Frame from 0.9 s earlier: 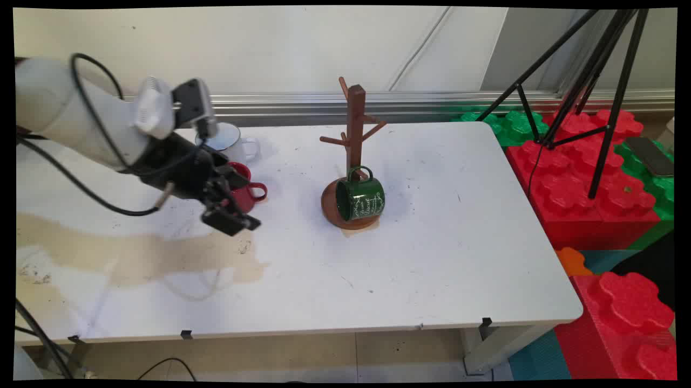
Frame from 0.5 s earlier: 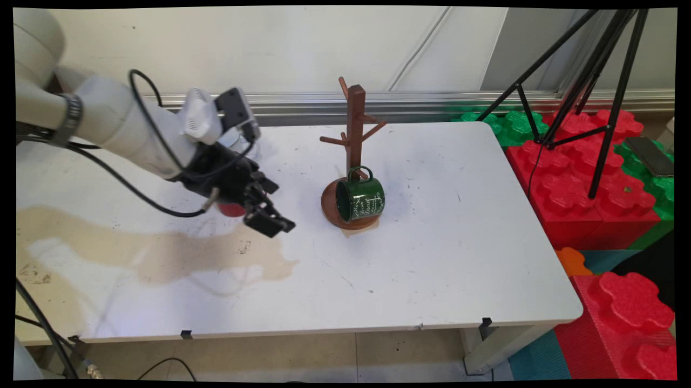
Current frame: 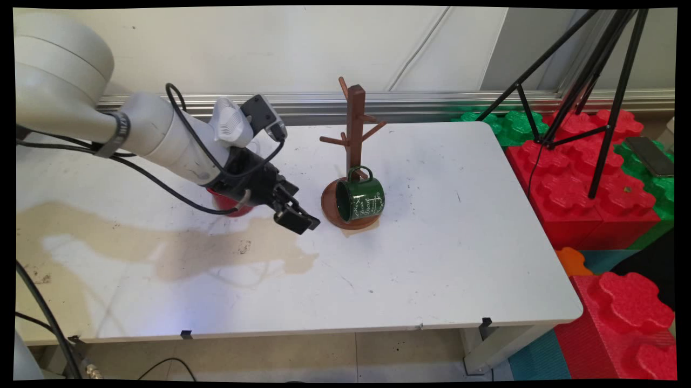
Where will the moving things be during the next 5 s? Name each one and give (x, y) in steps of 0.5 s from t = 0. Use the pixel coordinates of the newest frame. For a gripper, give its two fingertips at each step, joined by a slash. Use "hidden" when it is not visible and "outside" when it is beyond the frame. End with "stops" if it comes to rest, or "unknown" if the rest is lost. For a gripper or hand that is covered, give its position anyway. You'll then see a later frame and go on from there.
black robot gripper: (318, 223)/(298, 191) (326, 221)/(303, 192) (332, 217)/(310, 191) (338, 213)/(316, 189) (349, 209)/(327, 188) (367, 210)/(344, 192) (382, 214)/(359, 195) (390, 216)/(365, 197) (381, 210)/(373, 202) (373, 208)/(370, 202) (366, 206)/(364, 202)

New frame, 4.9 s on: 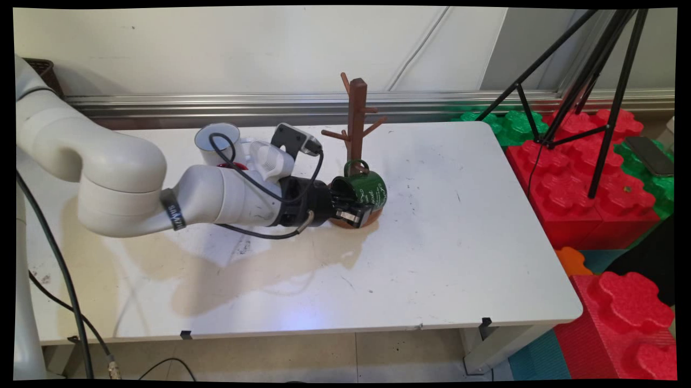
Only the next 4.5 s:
green mug: (362, 191) (347, 193) (332, 195) (309, 193) (275, 174) (263, 190) (252, 199) (247, 218) (244, 233) (242, 241)
black robot gripper: (368, 206)/(366, 202) (351, 210)/(349, 205) (334, 214)/(332, 208) (309, 214)/(308, 207) (273, 196)/(272, 190) (256, 211)/(258, 205) (243, 219)/(246, 212) (239, 235)/(242, 229) (236, 249)/(240, 242) (235, 255)/(239, 249)

